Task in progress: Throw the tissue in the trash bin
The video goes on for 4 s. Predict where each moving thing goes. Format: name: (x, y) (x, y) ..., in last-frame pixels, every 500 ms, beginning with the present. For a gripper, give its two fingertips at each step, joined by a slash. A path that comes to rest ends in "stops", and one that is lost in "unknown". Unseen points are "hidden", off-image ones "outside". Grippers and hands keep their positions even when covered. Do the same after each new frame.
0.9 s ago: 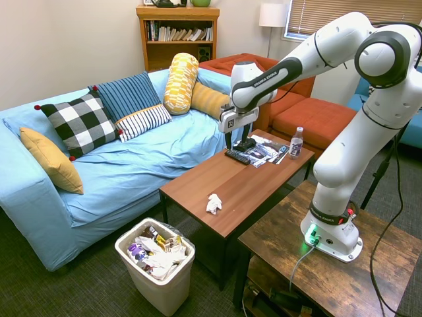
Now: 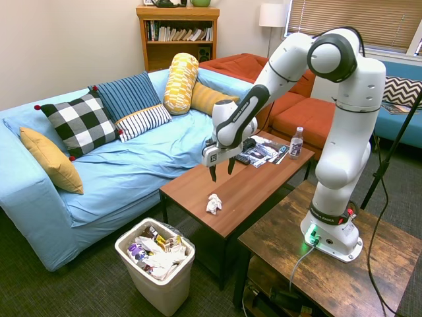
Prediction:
crumpled white tissue: (214, 203) (214, 203) (214, 203) (214, 203) (211, 195) (190, 196) (169, 217) (166, 232) (166, 232)
robot gripper: (215, 182)/(229, 174) (212, 192)/(226, 185) (209, 203)/(222, 196) (209, 207)/(220, 201) (207, 200)/(213, 196) (187, 200)/(191, 197) (165, 221)/(168, 218) (161, 237)/(166, 231) (158, 238)/(167, 228)

